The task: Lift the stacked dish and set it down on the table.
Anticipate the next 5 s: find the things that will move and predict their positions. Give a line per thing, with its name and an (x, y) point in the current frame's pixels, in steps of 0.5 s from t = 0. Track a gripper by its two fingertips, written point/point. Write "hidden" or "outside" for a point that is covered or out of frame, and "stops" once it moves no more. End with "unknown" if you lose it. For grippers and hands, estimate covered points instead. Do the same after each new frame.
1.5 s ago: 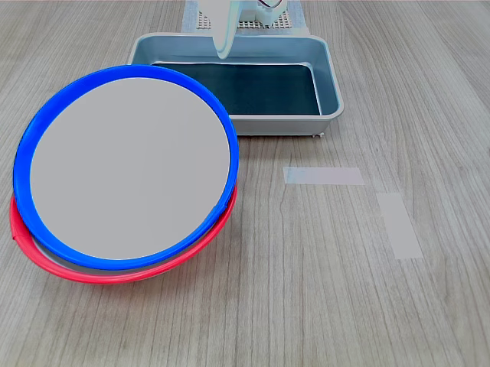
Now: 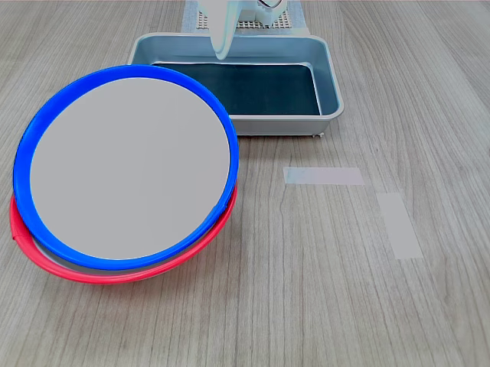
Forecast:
blue-rimmed white dish: (126, 167) (126, 167) (126, 167) (126, 168) (203, 169) (332, 168) (362, 197) (356, 194) stops
white robot gripper: (219, 54)/(221, 60) outside (125, 97)/(139, 89) (136, 95)/(145, 91) (196, 92)/(197, 89) (284, 89)/(275, 85) (318, 123)/(306, 118) (311, 130)/(298, 122) (303, 104)/(286, 96) outside (206, 49)/(209, 55)

